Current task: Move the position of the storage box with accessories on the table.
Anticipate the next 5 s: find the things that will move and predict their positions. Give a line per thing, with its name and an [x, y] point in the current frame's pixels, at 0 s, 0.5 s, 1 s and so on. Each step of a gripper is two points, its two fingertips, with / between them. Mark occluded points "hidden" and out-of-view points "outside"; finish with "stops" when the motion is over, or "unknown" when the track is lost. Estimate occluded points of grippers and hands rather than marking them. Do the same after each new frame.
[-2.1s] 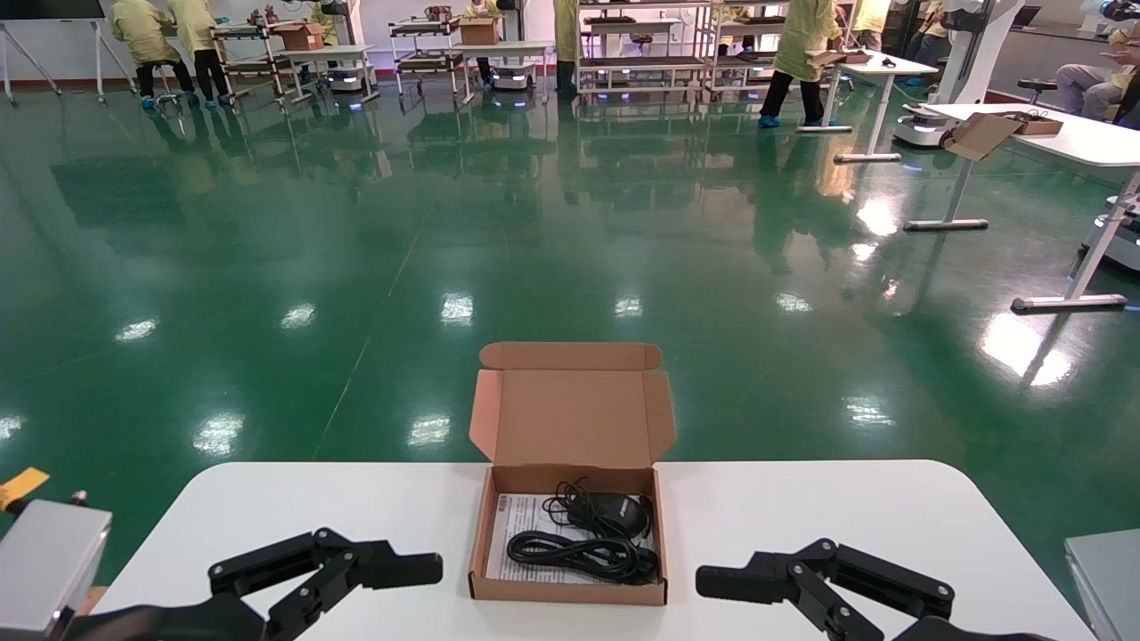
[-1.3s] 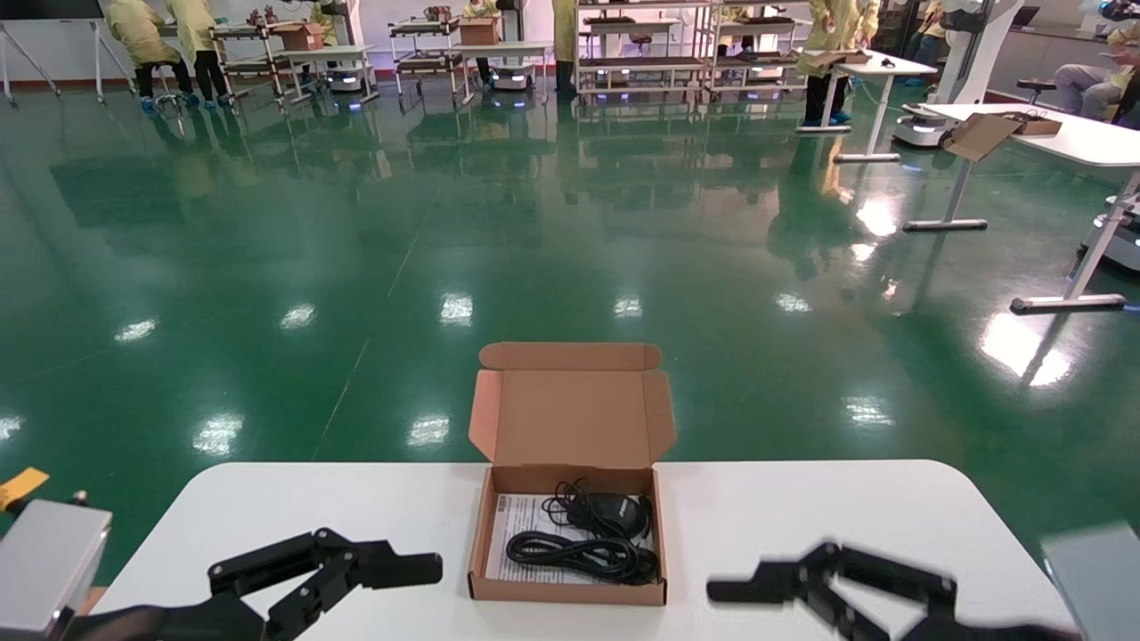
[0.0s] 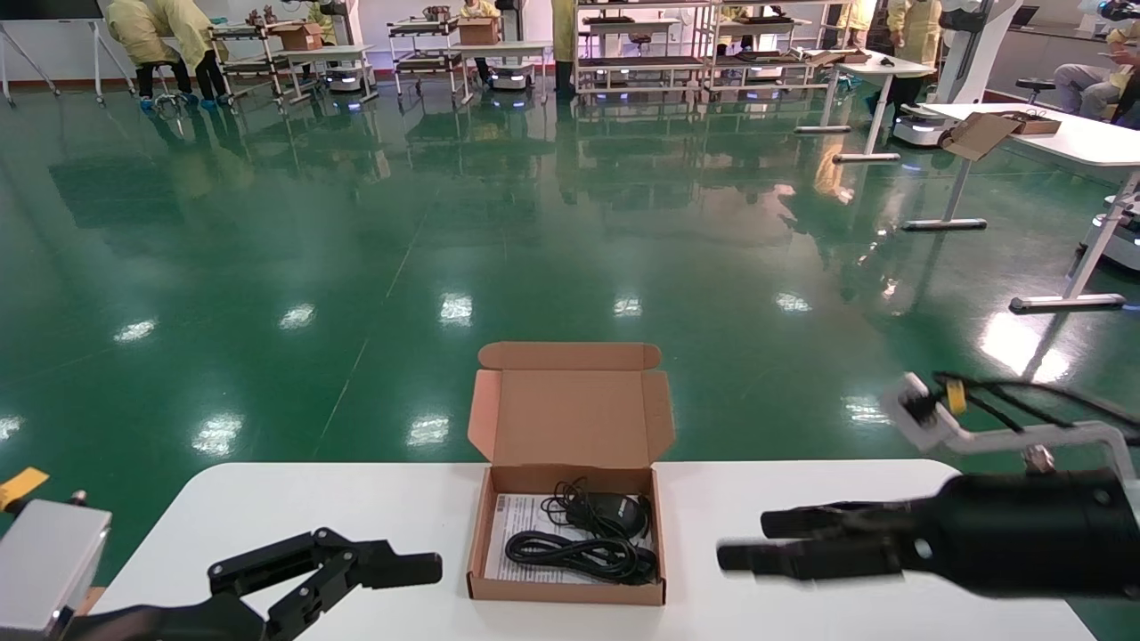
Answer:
robot's right gripper: [729, 568]/[761, 538] [682, 499]/[726, 493] [667, 503]/[719, 493] [646, 482]/[700, 481] [655, 503]/[708, 505] [655, 526]/[709, 521] [645, 530]/[699, 520] [649, 550]/[703, 537] [659, 519]/[715, 515] [663, 532]/[718, 526] [662, 537]/[716, 528]

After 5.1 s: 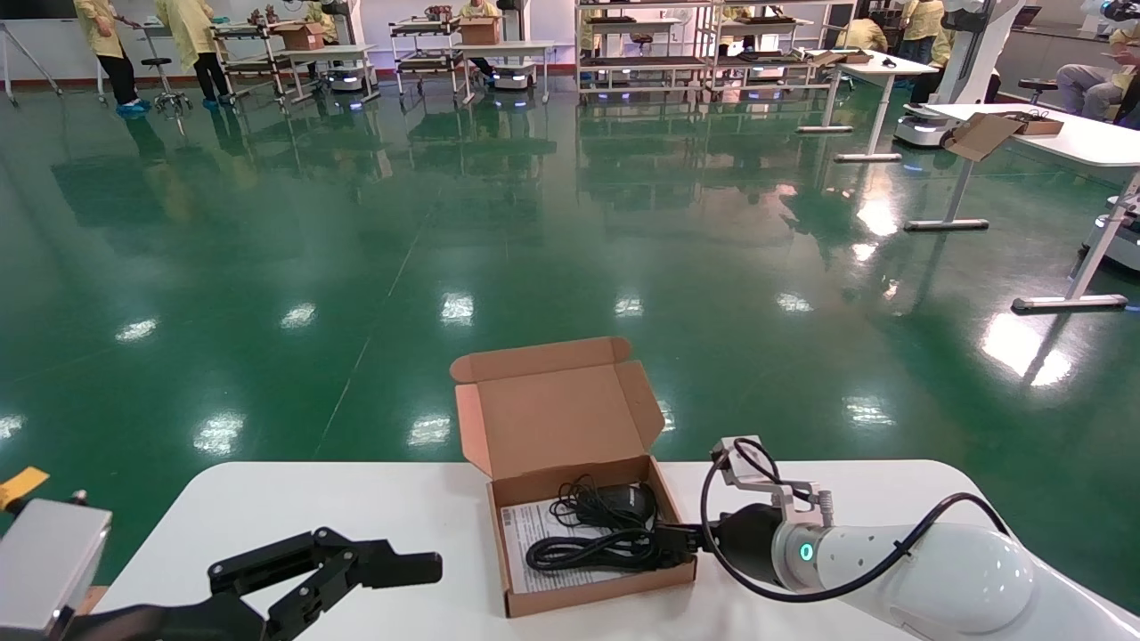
open cardboard box with accessories: [575, 481] [579, 480] [584, 479] [590, 439] [611, 377] [710, 309] [830, 314] [891, 364] [911, 420] [914, 453] [920, 476]
robot's right gripper: [664, 535]/[717, 527] [678, 525]/[718, 519] [687, 532]/[704, 529] [703, 502]/[707, 501] [722, 416]/[725, 416] [826, 352]/[829, 352] [952, 365]/[956, 365] [1025, 410]/[1029, 410] [1047, 472]/[1051, 472] [1052, 522]/[1056, 522] [1070, 566]/[1075, 566]

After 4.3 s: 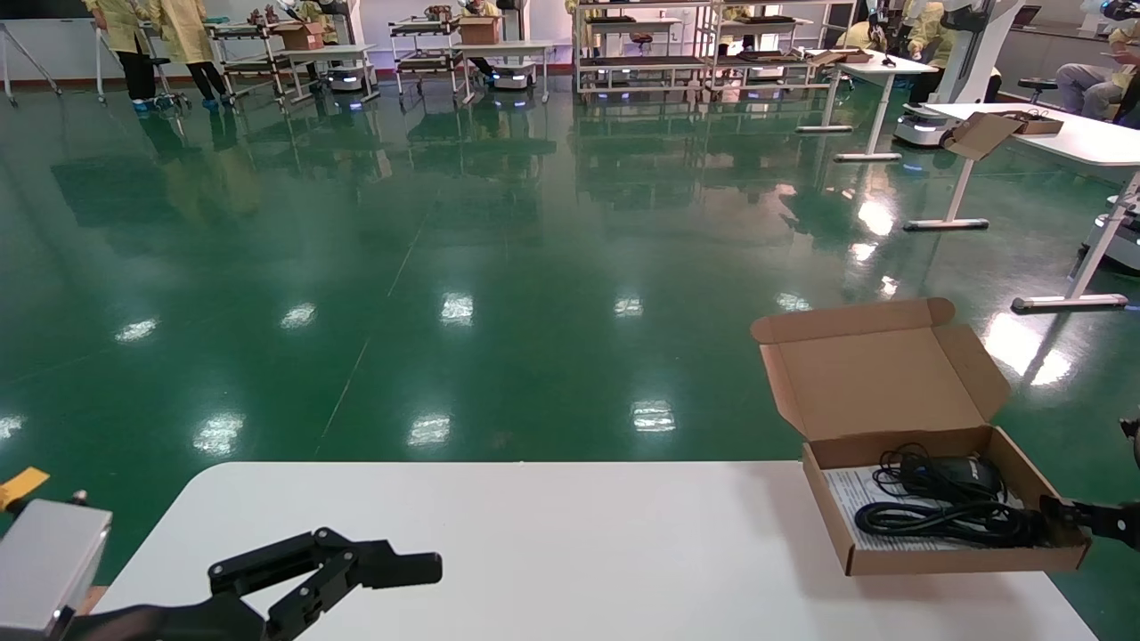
open cardboard box with accessories: [912, 443] [918, 466] [924, 489] [926, 504] stops
robot's right gripper: [1049, 501]/[1054, 502] [1062, 552]/[1067, 552] [1071, 571]/[1075, 571] [1067, 573]/[1078, 574] [1061, 547]/[1099, 548] [1032, 439]/[1100, 449] [1010, 369]/[1079, 391] [946, 385]/[1008, 400] [834, 407]/[881, 405] [761, 459]/[797, 427] [722, 618]/[738, 510]

